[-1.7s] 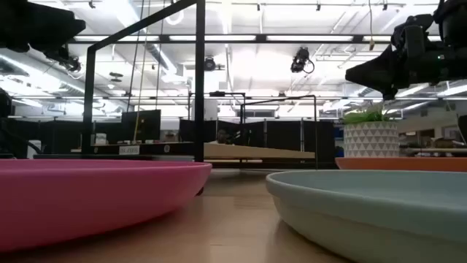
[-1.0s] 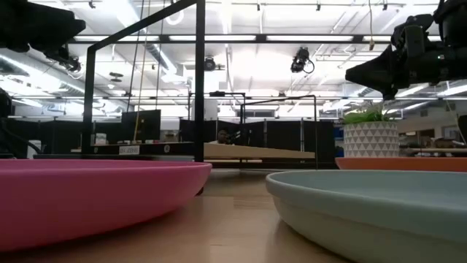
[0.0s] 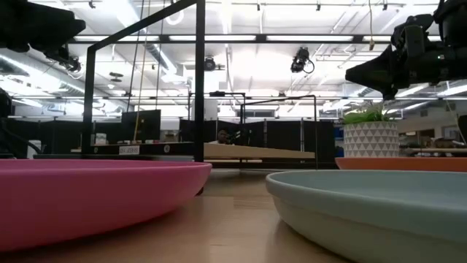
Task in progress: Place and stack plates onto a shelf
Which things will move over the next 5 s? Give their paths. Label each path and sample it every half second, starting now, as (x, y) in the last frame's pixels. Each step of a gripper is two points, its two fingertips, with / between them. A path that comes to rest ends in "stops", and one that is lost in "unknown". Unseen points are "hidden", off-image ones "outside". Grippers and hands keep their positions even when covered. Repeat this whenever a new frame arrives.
robot's left gripper: (84, 24)/(73, 16) (84, 24)/(73, 16) outside (99, 2)/outside outside (178, 49)/(179, 41) (180, 116)/(183, 112) (183, 140)/(189, 139) (176, 159)/(181, 162) (173, 161)/(173, 161) (175, 151)/(175, 151)
robot's right gripper: (345, 73)/(344, 77) (345, 73)/(344, 77) (345, 73)/(344, 77) (349, 40)/(348, 45) (344, 31)/(343, 37) (325, 46)/(324, 51) (317, 71)/(317, 75) (315, 75)/(313, 79) (315, 83)/(313, 87) stops

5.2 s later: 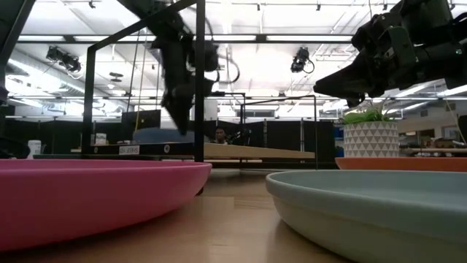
blue plate: (169, 139) (214, 118) (262, 118) (261, 140) stops
dark green plate: (79, 162) (79, 162) (79, 162) (79, 162) (79, 162) (79, 162) (79, 162) (79, 162) (79, 162) (79, 162) (87, 155)
robot's left gripper: (186, 134)/(186, 134) (199, 109)/(199, 109) (233, 117)/(233, 117) (237, 139)/(237, 139) (244, 117)/(237, 122) (187, 93)/(182, 91) (105, 82)/(101, 79) (34, 117)/(20, 114) (39, 138)/(16, 145) (49, 156)/(28, 169) (40, 172)/(36, 175)
robot's right gripper: (314, 85)/(312, 88) (313, 78)/(312, 81) (313, 74)/(312, 77) (313, 71)/(312, 75) (313, 71)/(312, 74) (323, 68)/(320, 72) (326, 63)/(323, 67) stops

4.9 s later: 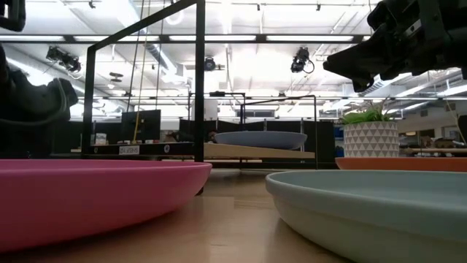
dark green plate: (79, 162) (122, 127) (164, 91) (210, 70) (259, 106) (261, 122) (259, 134) stops
robot's left gripper: (44, 169)/(34, 177) (41, 120)/(40, 121) (108, 62)/(107, 63) (181, 71)/(180, 72) (222, 113)/(221, 114) (225, 124)/(221, 126) (245, 74)/(238, 80) outside outside outside outside
robot's right gripper: (325, 61)/(322, 66) (325, 61)/(322, 65) (325, 58)/(322, 63) (325, 57)/(321, 61) (325, 63)/(322, 67) (325, 63)/(322, 68) (328, 77)/(325, 82) (327, 85)/(325, 88) (324, 76)/(322, 79) (320, 69)/(319, 72) (318, 70)/(317, 73)

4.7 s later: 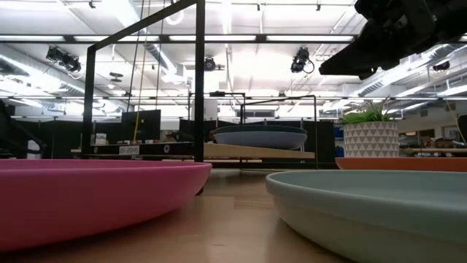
pink plate: (62, 199) (64, 199) (66, 199) (109, 151) (179, 71) (236, 15) (244, 56) (252, 96) (258, 128) stops
robot's left gripper: outside outside outside outside outside outside (216, 88)/(216, 88) (226, 111)/(225, 112) (243, 90)/(233, 93) outside/(288, 5) outside
robot's right gripper: (320, 69)/(318, 72) (318, 71)/(317, 73) (318, 70)/(317, 73) (318, 69)/(317, 72) (316, 63)/(315, 66) (326, 64)/(324, 68) (330, 76)/(329, 79) (329, 76)/(328, 79) (329, 74)/(328, 77) (338, 73)/(338, 76) (341, 73)/(340, 77)

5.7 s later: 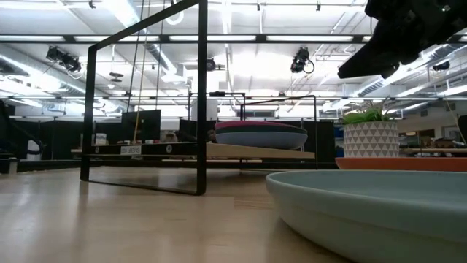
peach plate: hidden hidden hidden hidden hidden hidden hidden (199, 93) (198, 99) (200, 110) (195, 125)
robot's left gripper: outside outside outside outside outside outside outside (219, 73)/(220, 72) (194, 67)/(194, 66) (192, 83)/(191, 82) (201, 77)/(198, 71)

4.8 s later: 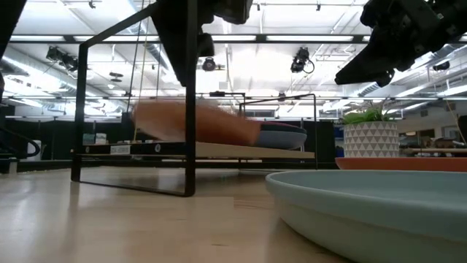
peach plate: (196, 123) (194, 127) (192, 131) (190, 135) stops
pale mint plate: (405, 212) (405, 212) (405, 212) (405, 212) (405, 212) (405, 212) (382, 104) (303, 74) (213, 71) (201, 103) (192, 121)
robot's left gripper: (186, 86)/(183, 80) (262, 39)/(261, 33) outside outside (390, 76)/(359, 100) (345, 214)/(309, 255) (295, 204)/(292, 206) outside (249, 35)/(250, 34) (236, 73)/(238, 72) (249, 40)/(256, 32)
robot's right gripper: (335, 79)/(334, 82) (337, 78)/(335, 82) (342, 85)/(340, 89) (341, 86)/(340, 89) (341, 85)/(340, 88) (340, 84)/(339, 87) (341, 84)/(339, 88) (340, 84)/(339, 88) (340, 85)/(339, 88) (340, 84)/(338, 87) (345, 86)/(343, 90)

